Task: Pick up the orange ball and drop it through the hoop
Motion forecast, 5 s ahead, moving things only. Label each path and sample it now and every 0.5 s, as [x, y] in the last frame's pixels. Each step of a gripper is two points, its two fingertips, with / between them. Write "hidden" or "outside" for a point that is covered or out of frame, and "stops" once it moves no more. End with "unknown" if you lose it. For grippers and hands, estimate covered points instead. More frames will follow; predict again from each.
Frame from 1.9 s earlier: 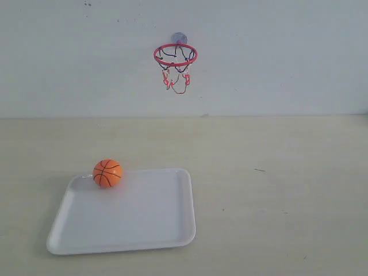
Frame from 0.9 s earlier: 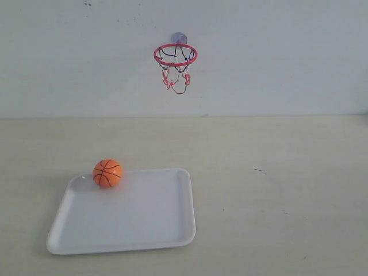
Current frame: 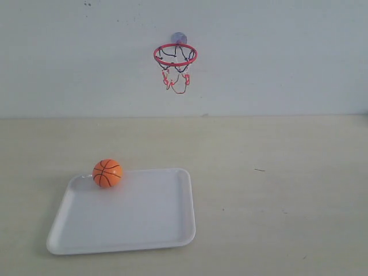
small orange basketball: [107, 173] [107, 173] [107, 173] [107, 173] [107, 173] [107, 173] [112, 158] [136, 88] [148, 65] [159, 42] [164, 33]
robot's left gripper: outside [4, 165]/[6, 164] [64, 123]/[88, 129] [87, 162]/[119, 176] [92, 160]/[126, 173] [97, 167]/[128, 178] [103, 171]/[124, 178] [126, 79]/[147, 73] [139, 33]/[155, 19] [157, 39]/[172, 26] [160, 38]/[175, 24]

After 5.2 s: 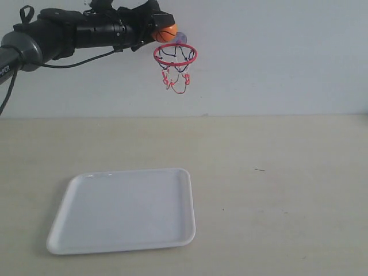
small orange basketball: [164, 30] [160, 24] [162, 51] [164, 79] [155, 102] [128, 121] [108, 140] [111, 152] [125, 151] stops
robot's left gripper: [159, 34]/[174, 19] [154, 27]/[169, 13] [154, 26]/[169, 12] [150, 26]/[168, 10] [152, 26]/[169, 12] [145, 53]/[146, 52] [124, 58]/[125, 57] [111, 180]/[113, 179] outside [18, 271]/[17, 275] outside

